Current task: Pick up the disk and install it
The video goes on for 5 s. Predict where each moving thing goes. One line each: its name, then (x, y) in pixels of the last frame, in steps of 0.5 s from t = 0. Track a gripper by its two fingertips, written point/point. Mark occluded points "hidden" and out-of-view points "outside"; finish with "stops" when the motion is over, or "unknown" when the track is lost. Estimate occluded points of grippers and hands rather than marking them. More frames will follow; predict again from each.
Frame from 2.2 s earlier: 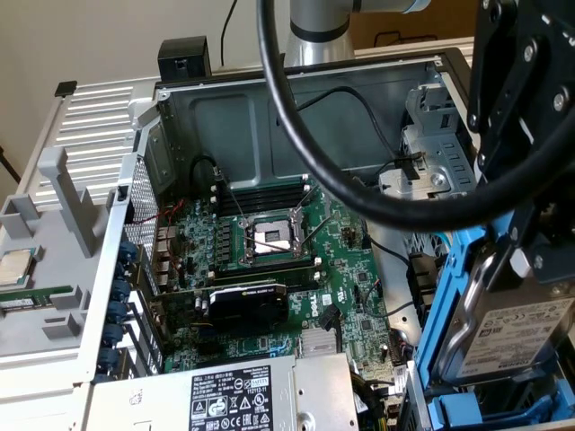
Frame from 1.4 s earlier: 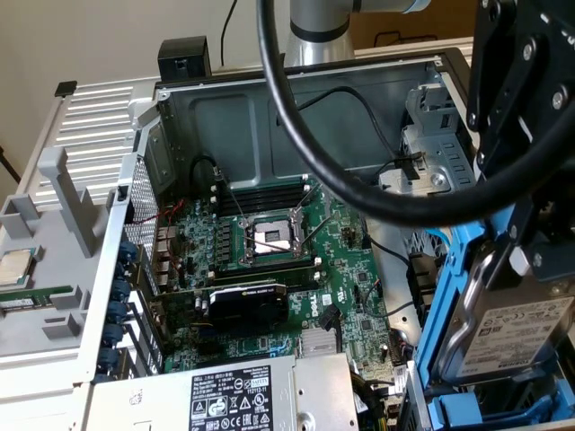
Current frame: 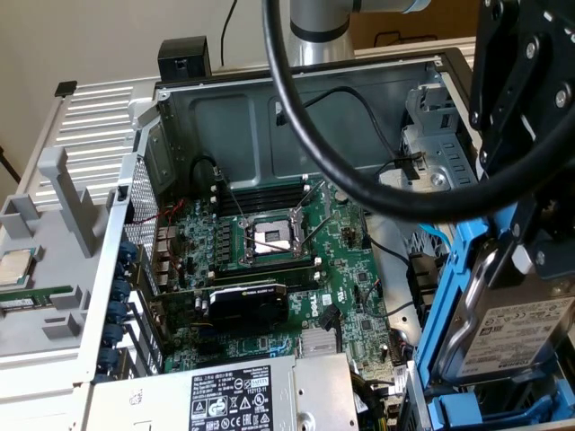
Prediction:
hard disk in blue caddy: (512, 295) (512, 295) (513, 295) (514, 296) (515, 296) (514, 297) (514, 297) (513, 297) (513, 296) (515, 291) (518, 284)
black robot gripper: (509, 285)/(501, 269) (509, 285)/(501, 269) (511, 285)/(503, 269) (512, 285)/(504, 270) (513, 286)/(505, 270) (512, 286)/(504, 271) (511, 286)/(503, 271) (510, 286)/(502, 271) (511, 285)/(503, 270) (514, 279)/(506, 264) (518, 272)/(510, 256)

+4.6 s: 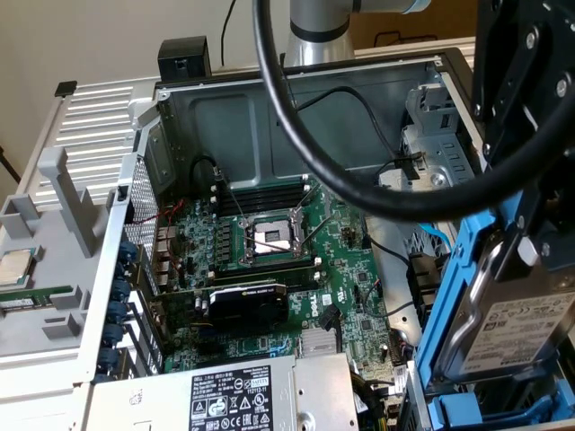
hard disk in blue caddy: (516, 290) (519, 282) (521, 275) (523, 268) (526, 260) (529, 251) (530, 246) (529, 242) (528, 240) (533, 240) (537, 241)
black robot gripper: (515, 278)/(507, 263) (519, 270)/(511, 255) (522, 262)/(514, 247) (525, 255)/(517, 240) (529, 246)/(521, 231) (534, 235)/(525, 221) (534, 230)/(525, 216) (533, 226)/(524, 211) (532, 223)/(523, 208) (536, 223)/(527, 209) (540, 223)/(531, 209)

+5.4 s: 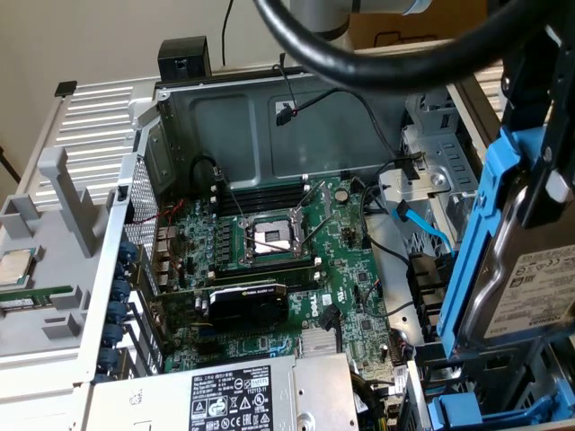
hard disk in blue caddy: (541, 242) (536, 243) (531, 245) (527, 247) (524, 252) (523, 256) (522, 257) stops
black robot gripper: (543, 224)/(534, 209) (538, 226)/(529, 211) (533, 228)/(524, 213) (527, 229)/(519, 215) (524, 236)/(515, 222) (523, 239)/(514, 225) (522, 241)/(513, 226) stops

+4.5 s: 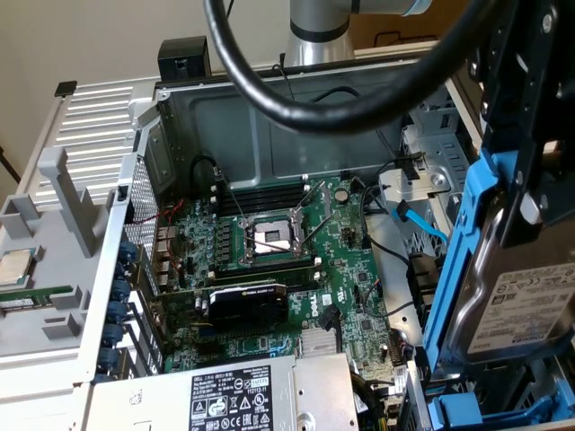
hard disk in blue caddy: (520, 260) (520, 260) (519, 261) (518, 262) (518, 263) (520, 268) (523, 274) (526, 273) (529, 268) (530, 254) (531, 238)
black robot gripper: (520, 243)/(511, 229) (520, 244)/(511, 230) (519, 245)/(510, 231) (518, 246)/(509, 232) (518, 247)/(509, 233) (521, 252)/(512, 238) (524, 259)/(515, 244) (528, 258)/(519, 243) (532, 251)/(523, 237) (534, 237)/(525, 223) (536, 220)/(527, 206)

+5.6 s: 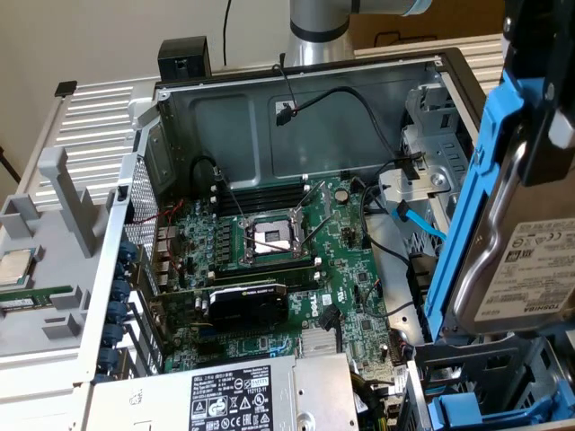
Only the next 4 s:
hard disk in blue caddy: (538, 203) (539, 188) (541, 181) (543, 183) (554, 208) (556, 230) (552, 249) (546, 257) (540, 265)
black robot gripper: (545, 181)/(535, 168) (548, 165)/(538, 153) (551, 156)/(541, 145) (553, 159)/(543, 147) (565, 185)/(555, 173) (568, 209)/(557, 195) (563, 230)/(553, 215) (557, 241)/(548, 226) (551, 251)/(542, 236)

